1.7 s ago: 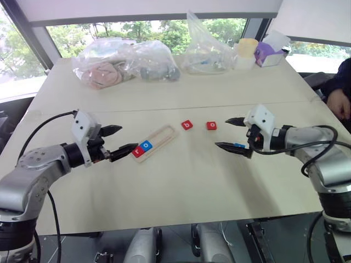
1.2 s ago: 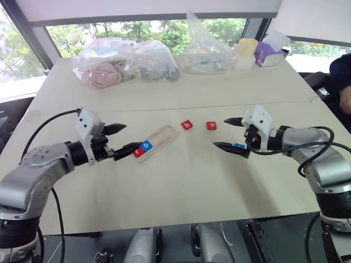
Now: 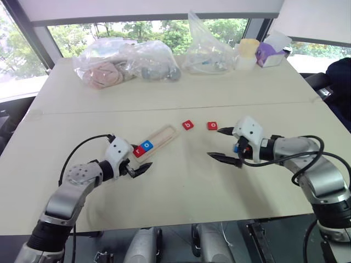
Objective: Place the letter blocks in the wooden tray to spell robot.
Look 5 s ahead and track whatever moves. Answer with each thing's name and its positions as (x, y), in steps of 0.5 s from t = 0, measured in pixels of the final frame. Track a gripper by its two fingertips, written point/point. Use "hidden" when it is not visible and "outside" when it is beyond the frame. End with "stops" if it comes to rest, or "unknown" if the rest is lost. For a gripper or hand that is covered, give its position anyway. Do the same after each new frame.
wooden tray: (155, 144) (157, 143) (159, 143) (169, 156) (184, 167) (191, 164) (190, 164) (189, 164) (188, 164) (187, 164) (185, 164)
red letter r block: (139, 152) (141, 151) (142, 151) (151, 162) (163, 169) (169, 164) (169, 164) (168, 164) (167, 164) (166, 164) (164, 164)
blue letter o block: (146, 146) (148, 145) (150, 145) (160, 157) (174, 167) (180, 162) (180, 162) (179, 162) (178, 162) (177, 162) (175, 163)
left gripper: (140, 146)/(153, 162) (139, 145)/(152, 161) (139, 145)/(152, 159) (150, 157)/(157, 172) (163, 163)/(167, 181) (169, 157)/(173, 177) (167, 157)/(171, 181) (160, 153)/(166, 179) (153, 148)/(161, 175) (145, 144)/(155, 170) (134, 141)/(147, 166)
right gripper: (217, 130)/(207, 153) (217, 131)/(207, 153) (217, 131)/(207, 154) (218, 133)/(208, 156) (220, 134)/(210, 157) (223, 134)/(213, 157) (223, 133)/(213, 157) (223, 129)/(211, 149) (219, 122)/(205, 139) (196, 113)/(180, 127) (189, 117)/(172, 129)

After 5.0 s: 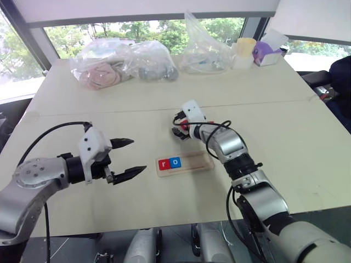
red letter b block: (185, 125) (187, 128) (199, 137) (217, 151) (236, 164) (236, 164) (236, 164) (235, 164) (221, 164) (186, 160) (187, 162)
left gripper: (134, 141)/(147, 166) (137, 137)/(149, 163) (139, 136)/(151, 162) (142, 137)/(153, 162) (144, 138)/(155, 162) (142, 137)/(153, 162) (140, 137)/(152, 162) (137, 137)/(150, 162) (136, 140)/(149, 164) (137, 148)/(148, 174) (138, 148)/(148, 175)
right gripper: (189, 117)/(172, 129) (190, 124)/(178, 131) (202, 133)/(190, 140) (223, 144)/(206, 153) (243, 156)/(222, 166) (242, 149)/(230, 168) (237, 152)/(233, 174) (232, 155)/(235, 177) (220, 157)/(221, 170) (183, 154)/(186, 166) (185, 155)/(187, 168)

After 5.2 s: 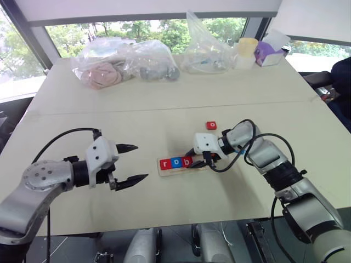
red letter o block: (211, 125) (211, 125) hidden hidden hidden (211, 125) (210, 125) (209, 125) (205, 125) (229, 133) (241, 158)
left gripper: (138, 147)/(149, 174) (140, 145)/(150, 171) (140, 141)/(152, 167) (143, 141)/(154, 167) (144, 140)/(155, 166) (145, 140)/(155, 166) (146, 140)/(157, 166) (147, 141)/(158, 167) (147, 141)/(158, 167) (151, 143)/(162, 168) (155, 143)/(165, 168)
right gripper: (185, 155)/(186, 168) (184, 152)/(186, 167) (187, 141)/(189, 162) (186, 127)/(184, 147) (186, 129)/(184, 150) (199, 120)/(192, 138) (218, 114)/(203, 126) (220, 121)/(202, 129) (211, 123)/(200, 127) (234, 131)/(223, 133) (247, 155)/(235, 158)

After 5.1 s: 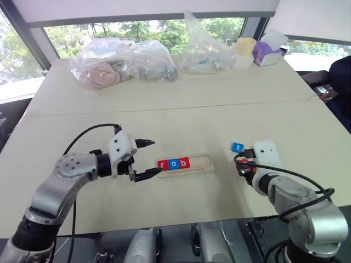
red letter o block: (243, 164) (246, 170) (247, 172) (247, 172) (247, 172) (241, 165) (221, 161) (227, 162) (229, 162) (226, 161) (224, 160)
left gripper: (155, 142)/(165, 168) (155, 141)/(165, 167) (153, 144)/(162, 170) (149, 144)/(158, 170) (146, 143)/(157, 169) (145, 143)/(155, 169) (145, 140)/(156, 165) (145, 139)/(157, 165) (146, 139)/(157, 164) stops
right gripper: (248, 161)/(236, 164) (254, 165)/(234, 169) (245, 150)/(231, 171) (246, 157)/(251, 182) (241, 163)/(247, 188) (234, 161)/(236, 172) (214, 156)/(217, 168) (219, 156)/(222, 169) (222, 152)/(226, 172) (224, 153)/(225, 169) (225, 154)/(225, 166)

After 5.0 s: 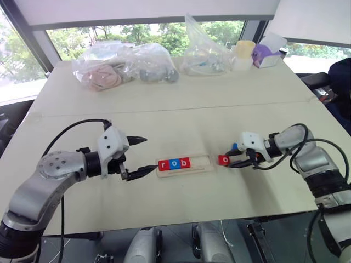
red letter o block: (224, 160) (214, 157) (205, 159) (197, 161) (196, 160) (197, 161) (197, 161) (197, 161) stops
right gripper: (225, 154)/(225, 166) (214, 151)/(216, 163) (205, 153)/(207, 165) (198, 155)/(199, 167) (197, 153)/(199, 165) (195, 153)/(199, 169) (196, 143)/(201, 166) (199, 137)/(203, 159) (199, 138)/(203, 161) (204, 135)/(207, 158) (237, 133)/(228, 151)

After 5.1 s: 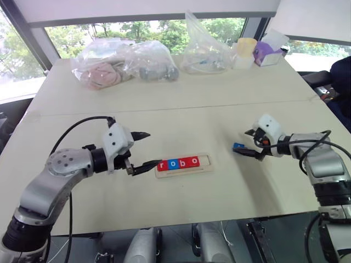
blue letter t block: (239, 148) (239, 148) (238, 148) (237, 149) (236, 152) (231, 161) (232, 161) (233, 161) stops
left gripper: (151, 135)/(163, 159) (152, 134)/(164, 159) (154, 136)/(165, 161) (154, 137)/(165, 162) (154, 136)/(165, 162) (155, 138)/(166, 163) (156, 136)/(167, 161) (158, 134)/(169, 159) (158, 131)/(169, 157) (155, 131)/(166, 156) (154, 131)/(165, 157)
right gripper: (244, 133)/(232, 150) (256, 124)/(233, 129) (251, 134)/(227, 136) (245, 144)/(224, 145) (242, 150)/(229, 152) (238, 158)/(226, 161) (240, 154)/(218, 161) (242, 142)/(227, 159) (242, 146)/(241, 171) (234, 149)/(237, 173) (230, 152)/(235, 176)

